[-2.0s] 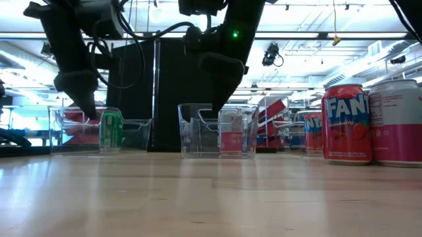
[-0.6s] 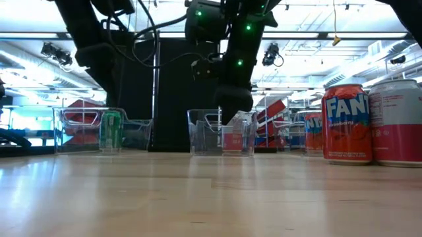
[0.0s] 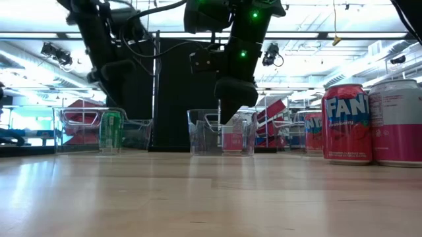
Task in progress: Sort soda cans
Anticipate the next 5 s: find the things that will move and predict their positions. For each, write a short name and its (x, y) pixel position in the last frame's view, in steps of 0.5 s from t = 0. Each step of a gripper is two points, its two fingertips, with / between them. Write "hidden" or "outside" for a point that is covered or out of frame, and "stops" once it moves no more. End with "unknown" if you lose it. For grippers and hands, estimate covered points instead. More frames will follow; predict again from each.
clear plastic bin: (100, 131) (101, 131) (110, 131) (114, 131) stops
green Sprite can: (111, 131) (111, 131) (114, 132) (119, 132) stops
red Fanta can: (347, 124) (347, 124) (347, 124) (347, 124) (347, 124) (347, 124) (347, 124) (347, 124) (347, 124) (347, 124) (330, 115)
robot's left gripper: (121, 108)/(121, 108) (133, 128)/(133, 128) (145, 127)/(145, 127) (149, 126)/(149, 126) (150, 118)/(150, 118) (146, 82)/(146, 81) (138, 64)/(138, 64) (130, 59)/(130, 59) (127, 56)/(127, 55) stops
robot's right gripper: (223, 124)/(223, 124) (224, 124)/(224, 124) (224, 123)/(224, 123) (224, 123)/(224, 123) (224, 123)/(224, 123) (220, 124)/(220, 124) (235, 108)/(235, 108) (297, 56)/(298, 56) (320, 63)/(323, 66) (349, 97)/(345, 92) (336, 107)/(338, 107)

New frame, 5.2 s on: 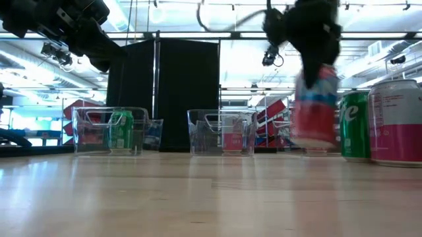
red Fanta can: (315, 107) (278, 63) (285, 88) (288, 105) (291, 117) (290, 122) (289, 126) (288, 127) (289, 130) stops
robot's right gripper: (307, 86)/(314, 91) (274, 52)/(288, 54) (274, 79)/(288, 80) (284, 98)/(298, 97) (286, 109)/(300, 109) (285, 115)/(300, 115) (280, 115)/(296, 115) (279, 117)/(294, 117) (280, 119)/(296, 119) (278, 119)/(295, 119) (272, 91)/(282, 91)

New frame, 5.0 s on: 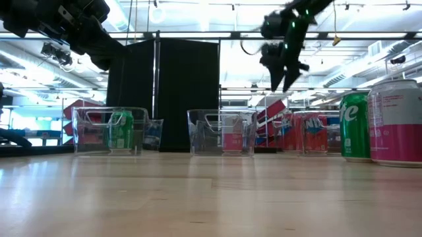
pink and white can: (398, 124) (398, 124) (398, 124) (398, 124) (398, 124) (371, 111) (338, 95) (253, 54) (210, 78) (221, 100) (232, 122)
robot's left gripper: (129, 53)/(129, 53) (128, 54)/(128, 54) (128, 54)/(128, 54) (127, 55)/(127, 55) (127, 56)/(127, 56) (126, 58)/(126, 58) (126, 58)/(126, 58) (127, 55)/(127, 55) (127, 56)/(127, 56) (126, 60)/(126, 60) (126, 63)/(126, 63)
robot's right gripper: (272, 91)/(282, 91) (293, 69)/(294, 69) (339, 35)/(346, 39) (391, 73)/(415, 66) (381, 100)/(401, 87) (375, 119)/(393, 112) (313, 86)/(330, 95) (222, 27)/(237, 42) (201, 71)/(214, 76) (216, 103)/(228, 103) (225, 125)/(236, 122)

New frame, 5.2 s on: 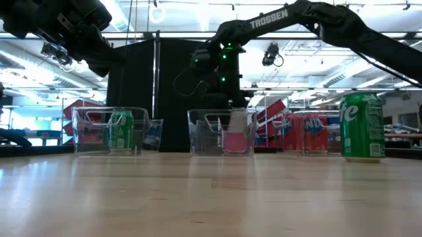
green Sprite can: (362, 127) (362, 127) (362, 127) (362, 127) (362, 127) (362, 127) (362, 127) (362, 127) (362, 127) (320, 120) (237, 94)
robot's left gripper: (126, 63)/(126, 63) (126, 63)/(126, 63) (126, 63)/(126, 63) (123, 68)/(123, 68) (109, 69)/(109, 68) (95, 70)/(94, 70) stops
robot's right gripper: (226, 128)/(237, 124) (225, 128)/(240, 122) (229, 116)/(242, 111) (227, 94)/(237, 96) (226, 65)/(226, 65) (238, 33)/(238, 33) (307, 52)/(307, 52) (365, 76)/(369, 77) (349, 92)/(369, 89) (308, 111)/(325, 120) (224, 76)/(238, 92)

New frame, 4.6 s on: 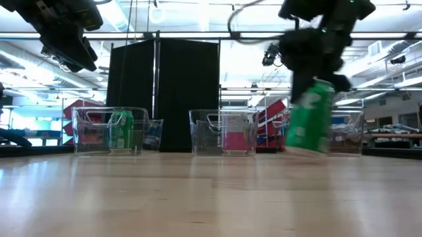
green Sprite can: (310, 118) (219, 88) (182, 116) (168, 124) (162, 118) (174, 101) (220, 143) stops
robot's right gripper: (291, 103)/(307, 115) (204, 66)/(217, 83) (159, 94)/(174, 102) (149, 114)/(166, 120) (142, 104)/(161, 111) (142, 62)/(158, 75) (177, 86)/(181, 89) (234, 108)/(235, 106) (239, 94)/(239, 91) (245, 100)/(245, 100) (241, 108)/(243, 109)

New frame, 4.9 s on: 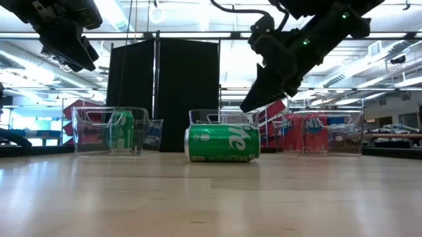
green Sprite can: (222, 143) (222, 143) (230, 138) (249, 127) (268, 115) (286, 111) (304, 118) (304, 120) (299, 120) (285, 122) (271, 124)
robot's left gripper: (93, 69)/(93, 69) (93, 69)/(93, 69) (93, 69)/(93, 69) (93, 69)/(93, 69) (106, 82)/(106, 82) (125, 90)/(125, 90) stops
robot's right gripper: (242, 109)/(243, 110) (245, 116)/(253, 116) (241, 161)/(246, 151) (239, 121)/(243, 121) (270, 79)/(271, 86) (348, 94)/(346, 100) (342, 91)/(343, 100) (341, 90)/(343, 99) (331, 91)/(336, 100) (312, 90)/(325, 101) (297, 93)/(315, 105)

